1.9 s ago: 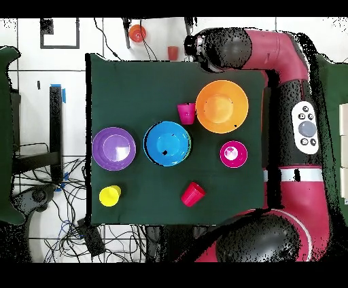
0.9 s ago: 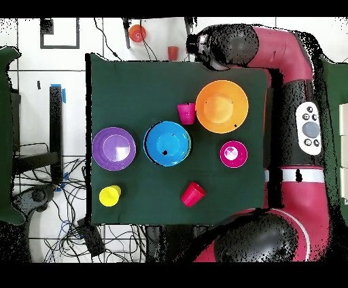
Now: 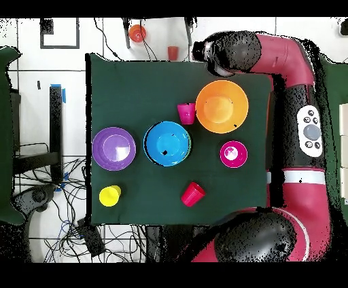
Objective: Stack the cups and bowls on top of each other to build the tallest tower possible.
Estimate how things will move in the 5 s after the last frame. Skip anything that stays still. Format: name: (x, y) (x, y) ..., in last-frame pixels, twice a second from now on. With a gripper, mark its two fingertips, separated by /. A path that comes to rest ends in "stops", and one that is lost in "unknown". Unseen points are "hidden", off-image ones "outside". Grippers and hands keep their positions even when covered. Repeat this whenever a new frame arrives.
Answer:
gripper: (205, 52)/(217, 54) (204, 60)/(215, 62) (205, 67)/(216, 69) (206, 69)/(217, 71) (205, 70)/(216, 72) (203, 71)/(214, 73) (205, 74)/(215, 76) (202, 78)/(213, 80) (199, 78)/(209, 80) (198, 79)/(208, 80) (196, 83)/(206, 85)

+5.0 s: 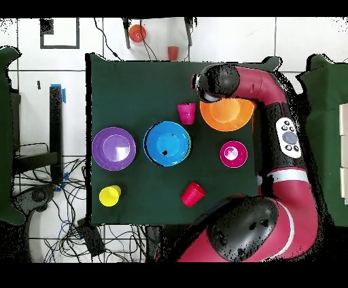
gripper: (196, 84)/(207, 86) (201, 91)/(212, 93) (209, 93)/(220, 95) (210, 94)/(221, 96) (206, 97)/(217, 98) (203, 96)/(214, 98) (201, 99)/(211, 101) (202, 106)/(213, 108) (203, 105)/(212, 108) (196, 103)/(205, 106) (191, 103)/(201, 105)

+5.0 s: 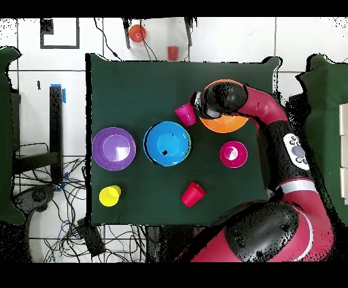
gripper: (191, 103)/(201, 105) (191, 102)/(200, 104) (196, 97)/(205, 100) (206, 89)/(216, 91) (210, 88)/(221, 90) (210, 91)/(221, 93) (210, 91)/(220, 94) (211, 87)/(221, 90) (211, 86)/(221, 89) (212, 83)/(222, 86) (216, 75)/(226, 79)

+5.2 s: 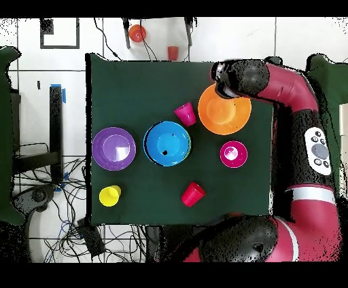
gripper: (217, 72)/(228, 76) (216, 70)/(227, 74) (211, 70)/(222, 73) (209, 68)/(219, 71) (207, 68)/(217, 72) (201, 64)/(212, 67) (197, 63)/(207, 66) (195, 68)/(205, 72) (196, 73)/(205, 77) (203, 72)/(213, 76) (209, 64)/(220, 69)

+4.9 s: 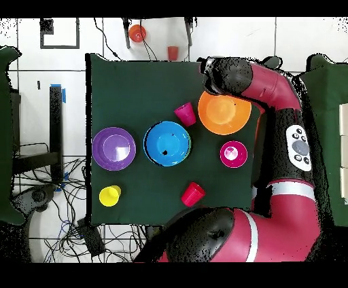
gripper: (208, 66)/(219, 70) (209, 66)/(220, 70) (210, 68)/(220, 72) (209, 72)/(219, 76) (208, 78)/(218, 82) (206, 84)/(215, 88) (204, 87)/(213, 91) (204, 89)/(213, 93) (202, 92)/(211, 96) (203, 90)/(212, 94) (205, 88)/(213, 92)

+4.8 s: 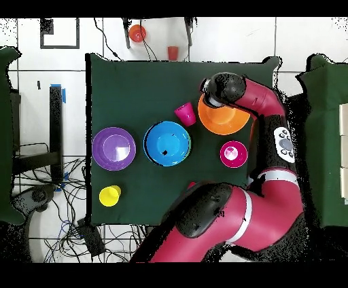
orange bowl: (225, 108) (231, 102) (234, 98) (235, 95) (237, 91) (237, 91) (235, 95) (237, 94) (241, 89) (247, 87) (254, 87)
gripper: (204, 88)/(213, 92) (211, 84)/(215, 86) (214, 82)/(216, 83) (216, 80)/(218, 81) (221, 75)/(221, 75) (221, 74)/(221, 74) (219, 79)/(219, 79) (219, 81)/(219, 81) (218, 75)/(218, 75) (224, 72)/(224, 72) (230, 73)/(230, 73)

